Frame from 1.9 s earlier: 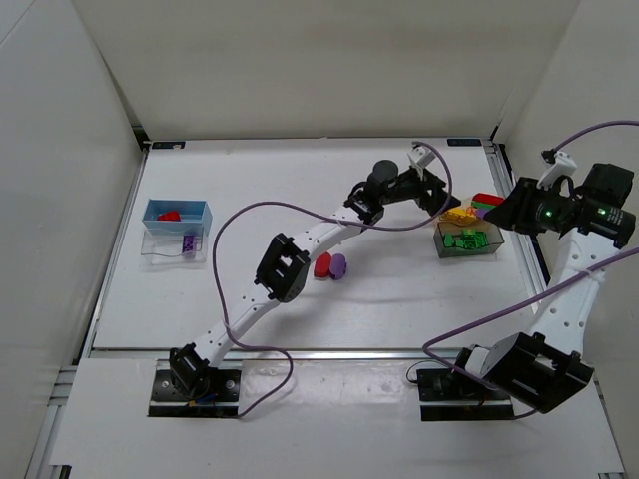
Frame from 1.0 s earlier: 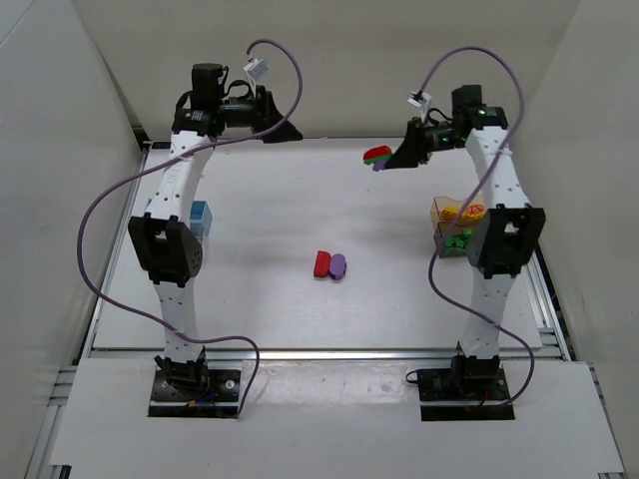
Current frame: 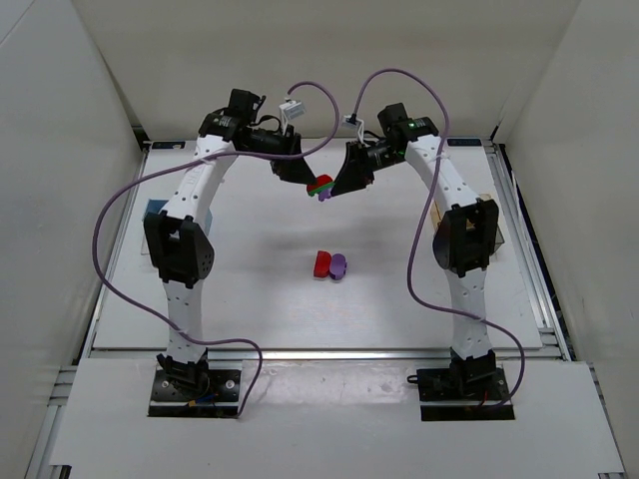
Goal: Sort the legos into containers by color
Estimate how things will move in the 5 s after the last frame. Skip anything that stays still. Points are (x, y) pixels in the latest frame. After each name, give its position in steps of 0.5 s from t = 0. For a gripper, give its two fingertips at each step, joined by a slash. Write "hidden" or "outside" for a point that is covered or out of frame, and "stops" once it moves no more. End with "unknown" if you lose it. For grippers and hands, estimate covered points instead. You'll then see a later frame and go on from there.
curved red lego: (319, 183) (318, 183) (308, 172) (246, 148) (193, 181) (185, 208) (189, 216) (192, 217) (192, 217) hidden hidden
flat green lego: (321, 189) (321, 189) (328, 206) (343, 214) (345, 211) (346, 211) (346, 210) (338, 203) (305, 200) stops
small purple lego: (324, 195) (324, 195) (333, 212) (348, 220) (350, 217) (351, 217) (351, 216) (342, 209) (310, 206) stops
robot's left gripper: (311, 173)/(317, 181) (316, 181)/(317, 184) (312, 168)/(314, 171) (233, 143)/(242, 144) (188, 183)/(199, 183) (181, 205)/(193, 205) (177, 213)/(197, 212) (208, 182)/(222, 179) (277, 176)/(281, 174) (304, 200)/(307, 204) (303, 201)/(306, 207)
robot's right gripper: (330, 193)/(330, 191) (328, 193)/(328, 191) (337, 216)/(337, 213) (353, 220)/(353, 217) (354, 217)/(355, 214) (356, 216)/(357, 212) (356, 216)/(357, 213) (347, 209)/(348, 204) (315, 205)/(314, 200) stops

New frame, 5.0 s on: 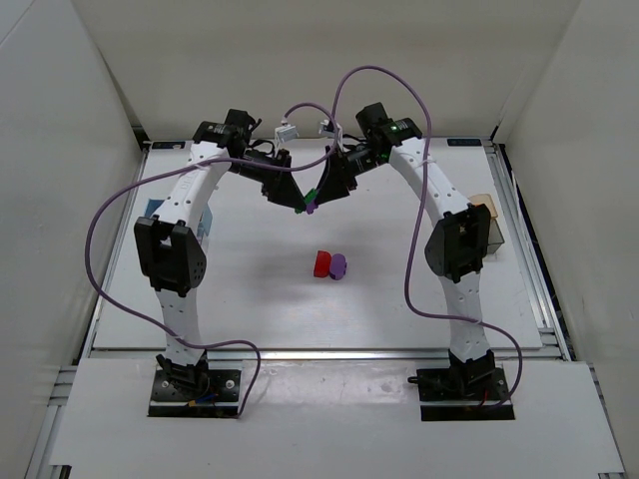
flat green lego: (306, 202) (306, 207) (306, 207) (306, 204) (306, 203) (304, 198) (301, 185) (299, 177) (296, 175) (232, 162) (192, 165)
small purple lego: (312, 207) (312, 212) (312, 212) (312, 210) (312, 209) (313, 210) (323, 215) (357, 216) (364, 207) (268, 202) (218, 213)
robot's left gripper: (303, 201)/(306, 207) (287, 194)/(294, 201) (294, 197)/(297, 203) (304, 197)/(306, 209) (299, 202)/(303, 212) (302, 208)/(303, 213) (294, 186)/(296, 189) (299, 185)/(302, 188) (294, 181)/(298, 184) (226, 170)/(236, 174) (188, 176)/(199, 176)
robot's right gripper: (313, 202)/(312, 198) (315, 208)/(313, 204) (314, 208)/(313, 204) (314, 206)/(313, 202) (314, 205)/(313, 202) (314, 205)/(313, 201) (323, 218)/(321, 214) (371, 214)/(373, 211) (371, 209)/(374, 205) (274, 197)/(279, 194) (213, 217)/(217, 214)

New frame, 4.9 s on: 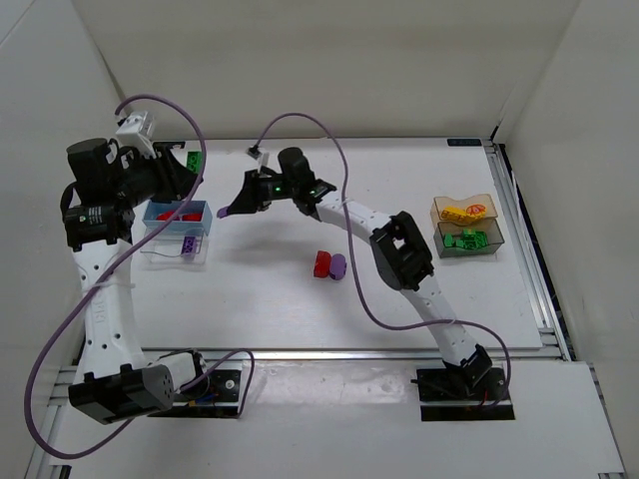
flat green lego: (193, 165) (189, 165) (184, 166) (185, 164) (197, 159) (302, 156) (396, 178) (454, 202) (468, 216) (472, 214) (461, 229)
small purple lego: (224, 212) (198, 219) (187, 230) (182, 241) (176, 246) hidden hidden (174, 247) stops
robot's left gripper: (189, 176)/(200, 176) (184, 179)/(196, 177) (179, 179)/(192, 178) (175, 181)/(188, 180) (185, 172)/(196, 171) (286, 163)/(294, 165) (402, 201)/(408, 206) (447, 208)/(452, 214) (462, 225)/(467, 231) (465, 215)/(471, 221) (457, 216)/(471, 230)
robot's right gripper: (227, 212)/(231, 210) (187, 222)/(192, 216) (191, 233)/(197, 227) (184, 246)/(196, 232) (219, 227)/(230, 211) (381, 130)/(403, 117) (518, 160)/(549, 163) (533, 172)/(563, 180) (534, 177)/(564, 187) stops

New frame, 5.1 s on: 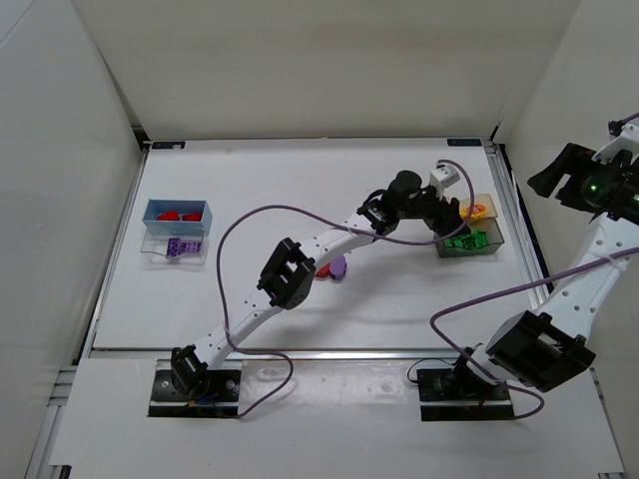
chunky rounded red lego: (323, 264) (323, 264) (323, 264) (323, 264) (323, 264) (321, 265) (321, 268) (320, 267) (319, 234) (304, 220) (290, 211)
oval purple lego: (337, 266) (337, 266) (337, 266) (337, 266) (337, 266) (337, 266) (336, 269) (335, 269) (334, 239) (320, 226) (306, 219)
robot's left gripper: (457, 215)/(471, 231) (396, 170)/(415, 181) (267, 129)/(299, 139) (224, 176)/(254, 180) (222, 181)/(250, 186) (222, 181)/(251, 186) (221, 183)/(250, 187) (223, 184)/(251, 188) (256, 208)/(271, 207) (280, 211)/(289, 201) (283, 210)/(291, 201)
robot's right gripper: (531, 179)/(559, 189) (467, 183)/(492, 180) (359, 224)/(371, 207) (340, 255)/(350, 232) (333, 270)/(339, 244) (326, 284)/(330, 258) (325, 280)/(328, 263) (324, 277)/(328, 260) (323, 244)/(330, 229) (301, 228)/(308, 211) (292, 223)/(299, 206)

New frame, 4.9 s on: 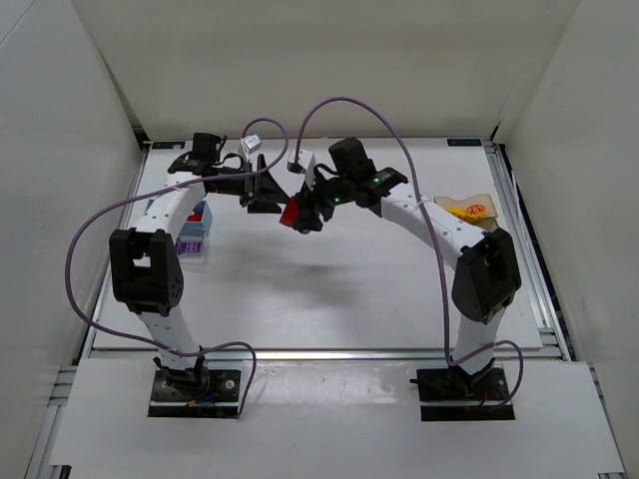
chunky rounded red lego: (291, 212) (290, 209) (275, 201) (241, 186) (237, 187) (240, 192) stops
oval purple lego: (307, 220) (306, 217) (319, 231) (350, 265) (369, 303) (374, 316) (374, 316) (374, 317) (374, 318) (372, 317) (359, 301)
robot's left gripper: (282, 210)/(291, 200) (287, 208)/(291, 203) (276, 203)/(280, 198) (225, 183)/(231, 179) (229, 186)/(235, 183) (233, 193)/(240, 190) stops
robot's right gripper: (293, 226)/(300, 208) (292, 221)/(299, 204) (295, 223)/(302, 204) (315, 213)/(315, 213) (338, 231)/(345, 218) (380, 287)/(383, 265) (392, 321)/(380, 295) (384, 321)/(368, 297) (380, 324)/(364, 303) (375, 323)/(364, 310) (371, 320)/(361, 308)

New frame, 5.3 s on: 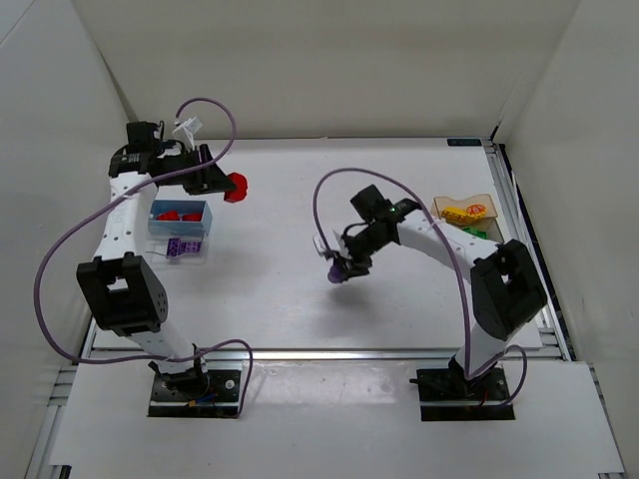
chunky rounded red lego: (236, 188) (208, 167) (180, 152) (181, 154) (181, 157) (182, 157) (187, 153) (223, 156) (252, 164) (267, 169) (273, 172)
oval purple lego: (337, 271) (270, 235) (200, 215) (188, 226) (179, 242) stops
robot's left gripper: (229, 188)/(236, 186) (196, 155)/(206, 153) (169, 153)/(178, 147) (170, 155)/(180, 150) (171, 159)/(180, 155) (172, 159)/(181, 155) (176, 155)/(184, 151) (209, 152)/(210, 149) (254, 167)/(254, 163) (266, 170)/(265, 167) (270, 173)/(269, 170)
robot's right gripper: (340, 280)/(334, 266) (274, 214)/(276, 203) (201, 214)/(205, 205) (188, 223)/(193, 214) (179, 242)/(184, 232) (179, 239)/(188, 222) (196, 235)/(201, 219) (288, 161)/(290, 155) (280, 177)/(281, 177) (279, 172)/(280, 175) (271, 173)/(272, 174)

